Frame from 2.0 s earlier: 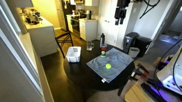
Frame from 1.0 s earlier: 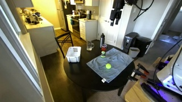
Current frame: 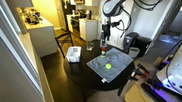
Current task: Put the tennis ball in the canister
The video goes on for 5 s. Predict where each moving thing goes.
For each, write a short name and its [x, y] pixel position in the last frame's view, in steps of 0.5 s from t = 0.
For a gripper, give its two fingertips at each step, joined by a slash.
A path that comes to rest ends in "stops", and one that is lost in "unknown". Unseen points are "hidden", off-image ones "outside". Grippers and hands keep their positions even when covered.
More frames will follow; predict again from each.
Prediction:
gripper: [108, 41]/[104, 43] [111, 47]/[108, 51] [112, 54]/[110, 58] [111, 57]/[109, 61] [111, 59]/[109, 63] [111, 60]/[109, 63] [111, 60]/[109, 63] [111, 61]/[109, 65] [110, 63]/[108, 67] [112, 65]/[109, 69] [110, 65]/[108, 69]

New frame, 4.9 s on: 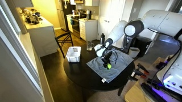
yellow-green tennis ball: [108, 66] [108, 66] [106, 65] [102, 62] [99, 56] [100, 52] [102, 48] [104, 45] [105, 42] [105, 43] [105, 44]
gripper: [111, 65]/[108, 69] [109, 66]/[107, 69] [109, 66]/[107, 68] [102, 61]/[101, 64] [99, 56]/[98, 59] [100, 49]/[99, 53] [103, 46]/[102, 49] [105, 43]/[103, 46] [106, 41]/[103, 44] [105, 41]/[103, 44] [105, 43]/[103, 45]

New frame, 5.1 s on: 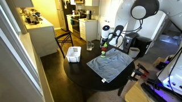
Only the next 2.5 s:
gripper: [106, 43]/[103, 46] [107, 42]/[104, 45] [105, 42]/[102, 44] [106, 41]/[101, 45] [106, 41]/[101, 45] [104, 40]/[100, 44]

